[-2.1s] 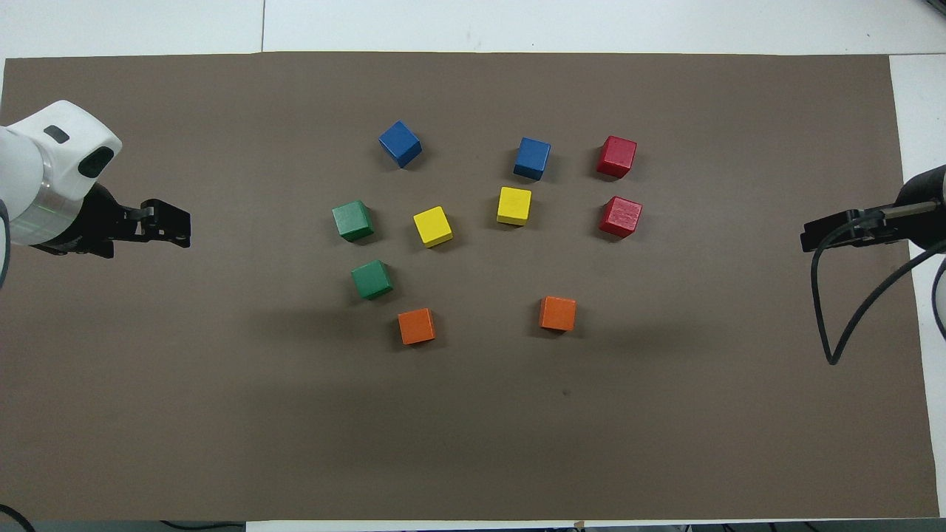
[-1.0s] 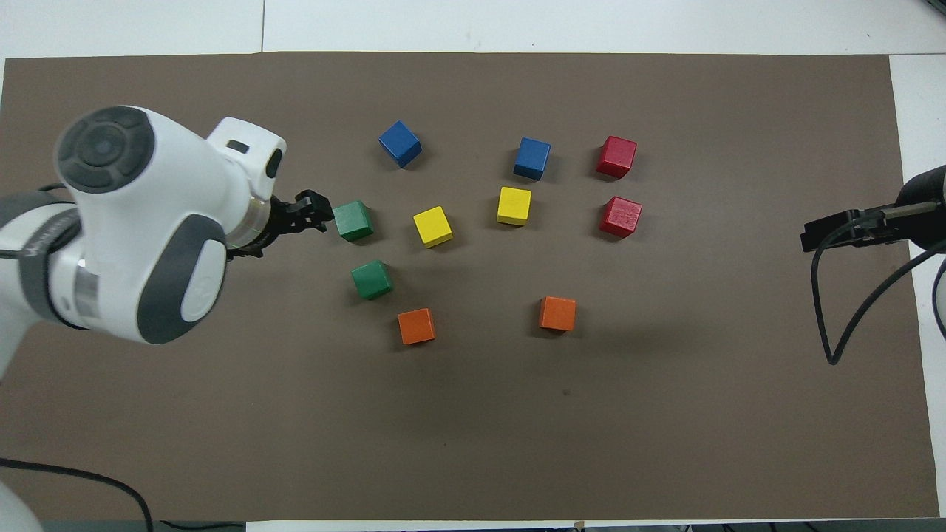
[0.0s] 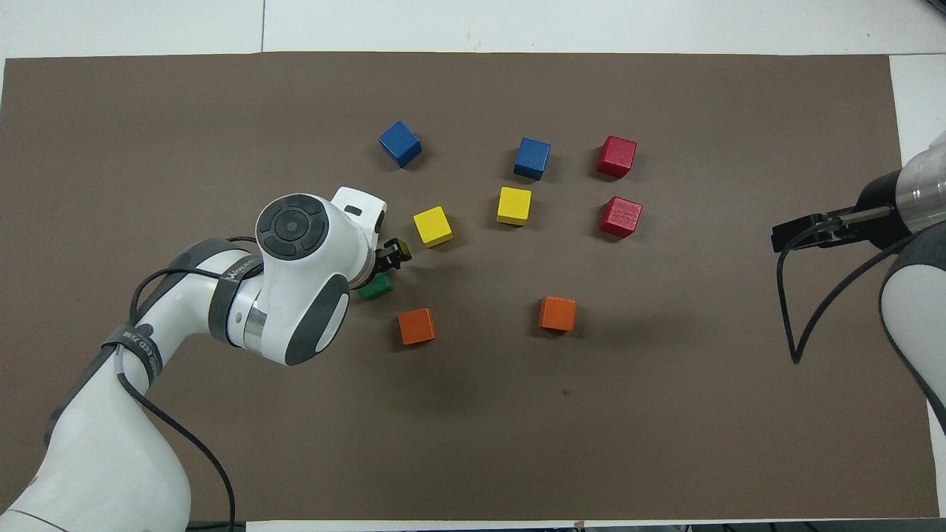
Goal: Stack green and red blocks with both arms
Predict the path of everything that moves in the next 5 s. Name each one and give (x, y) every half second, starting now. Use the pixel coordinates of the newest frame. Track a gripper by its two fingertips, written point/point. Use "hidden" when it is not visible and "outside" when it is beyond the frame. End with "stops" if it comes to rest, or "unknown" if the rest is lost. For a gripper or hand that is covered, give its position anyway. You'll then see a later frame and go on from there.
green block: (371, 279) (354, 281) (170, 250) (190, 244) (198, 247) (200, 248) (200, 248) (200, 248) hidden (200, 248) (200, 248)
green block: hidden (352, 220) (352, 220) (352, 220) (352, 220) (352, 220) (352, 220) (352, 220) (348, 226) (237, 235) (154, 244)
red block: (621, 216) (621, 216) (621, 216) (621, 216) (621, 216) (620, 216) (618, 217) (619, 217) (644, 217) (722, 207) (758, 219)
robot's left gripper: (392, 261)/(344, 282) (370, 271)/(343, 283) (182, 244)/(150, 247) (209, 239)/(179, 241) (213, 243)/(184, 245) (213, 216)/(159, 224) (346, 170)/(295, 194) (369, 198)/(321, 217) (368, 213)/(335, 231) (282, 228)/(249, 238) (176, 244)/(142, 245)
robot's right gripper: (851, 233)/(778, 243) (846, 235)/(774, 245) (743, 241)/(678, 230) (677, 239)/(625, 220) (652, 235)/(605, 216) (644, 234)/(598, 216) (648, 226)/(600, 207) (637, 226)/(606, 214) (648, 224)/(620, 215) (743, 205)/(710, 203) (778, 220)/(746, 221)

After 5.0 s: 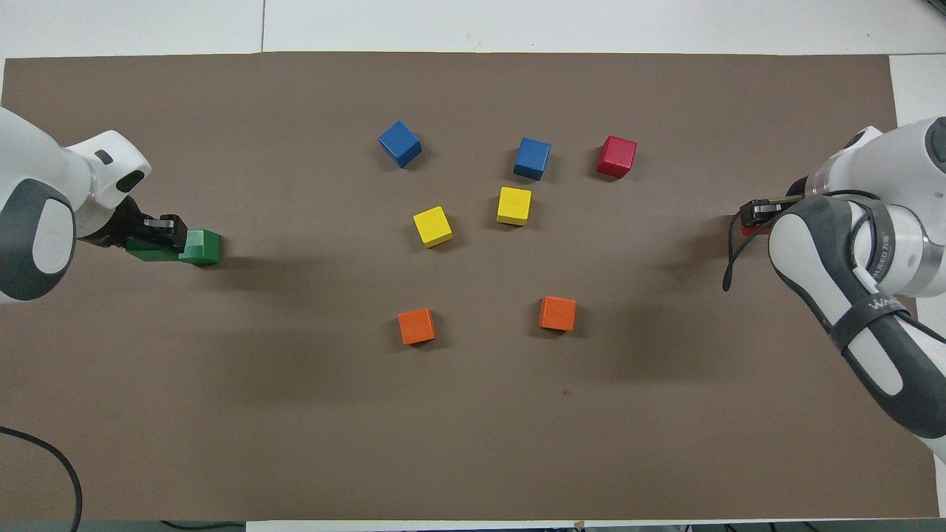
green block: (154, 244) (171, 244) stops
red block: (616, 155) (616, 155) (616, 155) (616, 155) (616, 155) (616, 155) (616, 155) (616, 155) (616, 155) (621, 156) (715, 173)
robot's left gripper: (176, 244)/(142, 245) (191, 245)/(158, 245) (198, 248)/(166, 249) (200, 248)/(169, 249) (196, 246)/(164, 248) (198, 246)/(167, 247) (205, 246)/(162, 248) (192, 235)/(134, 237) (131, 253)/(59, 257) (135, 260)/(63, 263) (138, 258)/(69, 264)
robot's right gripper: (778, 220)/(747, 221) (768, 219)/(738, 221) (776, 218)/(733, 221) (791, 209)/(736, 213) (784, 181)/(721, 177) (686, 176)/(633, 160) (649, 161)/(599, 144) (644, 157)/(596, 140) (632, 167)/(594, 153) (632, 165)/(604, 159) (739, 179)/(707, 180)

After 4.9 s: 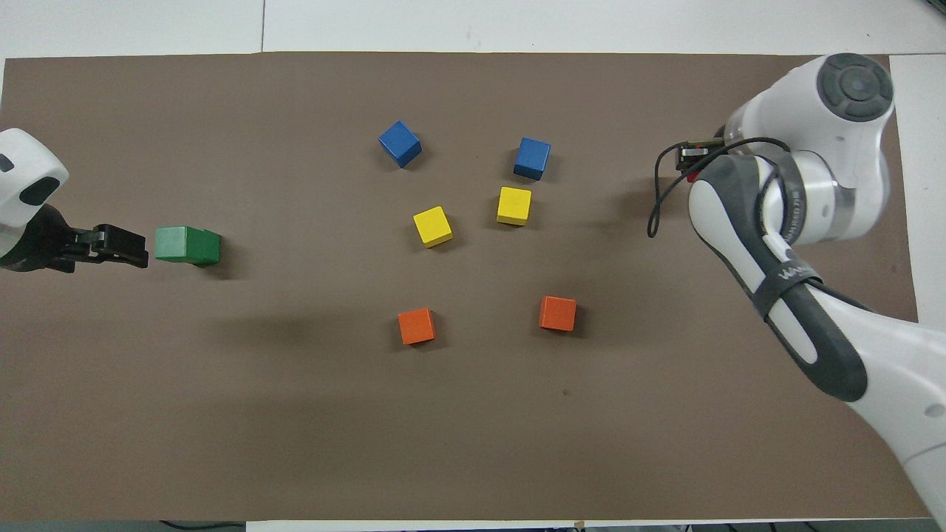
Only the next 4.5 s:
red block: (705, 167) (767, 202) (774, 212) stops
robot's left gripper: (138, 258)/(69, 263) (141, 259)/(72, 264) (137, 248)/(65, 257) (129, 252)/(56, 261) (109, 244)/(30, 253) (119, 244)/(40, 252) stops
robot's right gripper: (721, 169)/(689, 169) (785, 210)/(753, 212) (780, 217)/(748, 219) (779, 218)/(747, 220) (793, 218)/(739, 221) (849, 193)/(784, 199) (887, 225)/(811, 236) (900, 243)/(822, 254) (911, 238)/(832, 248) (918, 235)/(838, 244)

